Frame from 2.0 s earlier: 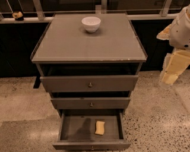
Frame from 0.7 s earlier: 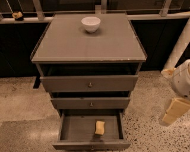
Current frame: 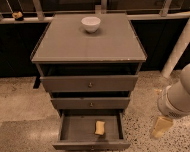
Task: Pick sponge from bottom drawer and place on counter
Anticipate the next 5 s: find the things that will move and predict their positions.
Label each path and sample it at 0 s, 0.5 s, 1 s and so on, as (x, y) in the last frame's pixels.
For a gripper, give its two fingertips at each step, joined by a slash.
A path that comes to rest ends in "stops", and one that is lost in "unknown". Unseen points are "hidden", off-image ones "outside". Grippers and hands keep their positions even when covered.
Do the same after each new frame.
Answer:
robot gripper with yellow fingers: (153, 137)/(155, 91) (149, 133)/(153, 95) (145, 132)/(151, 99) (142, 133)/(150, 102) (139, 133)/(148, 105) (127, 137)/(133, 111) (117, 140)/(121, 115) (114, 140)/(118, 116) (116, 141)/(121, 118) (118, 141)/(125, 120) (117, 145)/(125, 124)

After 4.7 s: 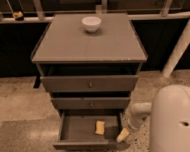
robot gripper with yellow fingers: (118, 141)/(126, 121) (116, 146)/(124, 126) (115, 149)/(123, 129) (116, 151)/(123, 131) (116, 151)/(123, 135) (116, 151)/(124, 139) (116, 151)/(124, 138) (115, 151)/(123, 135) (113, 151)/(120, 134) (110, 151)/(117, 133) (107, 151)/(114, 132)

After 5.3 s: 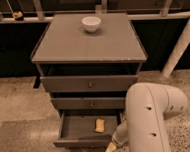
robot gripper with yellow fingers: (107, 151)/(115, 133) (105, 151)/(113, 131) (101, 146)/(107, 126) (100, 145)/(106, 125) (96, 141)/(102, 122) (93, 135)/(99, 118) (92, 134)/(99, 117) (92, 133)/(99, 117) (91, 132)/(98, 118) (93, 133)/(100, 118) (94, 135)/(100, 119)

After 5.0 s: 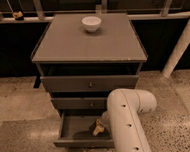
yellow sponge: (100, 126) (100, 126) (100, 126) (100, 126) (100, 127) (100, 128) (100, 127) (101, 127) hidden (107, 120) (107, 121)
robot gripper with yellow fingers: (94, 135)/(100, 119) (93, 137)/(99, 121) (92, 139)/(98, 123) (93, 137)/(98, 125) (94, 134)/(98, 128) (95, 132)/(97, 129) (95, 132)/(97, 129) (97, 130)/(98, 127) (99, 127)/(100, 124) (104, 123)/(104, 120) (106, 123)/(106, 119)

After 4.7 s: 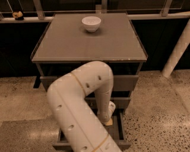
yellow sponge: (107, 120) (107, 122) (108, 123) (111, 126) (115, 127) (118, 129) hidden hidden hidden hidden hidden
robot gripper with yellow fingers: (106, 122)/(106, 118) (106, 123)/(107, 120) (107, 125)/(107, 121) (110, 127)/(111, 123) (114, 129)/(114, 125) (117, 131)/(117, 127) (114, 129)/(115, 125) (106, 125)/(107, 121) (102, 123)/(103, 120) (104, 123)/(105, 120) (104, 122)/(105, 118)

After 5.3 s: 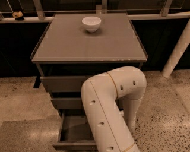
yellow sponge: hidden hidden hidden (118, 123) (130, 123) (128, 122) (122, 116) (118, 113) (114, 109) (117, 98) (119, 88)
robot gripper with yellow fingers: (104, 120)/(105, 116) (104, 121)/(105, 117) (107, 123)/(109, 118) (112, 127)/(114, 121) (125, 130)/(127, 123) (123, 128)/(124, 121) (117, 124)/(118, 116) (113, 121)/(115, 113) (109, 118)/(111, 109) (112, 106)/(114, 98) (114, 95)/(117, 86)

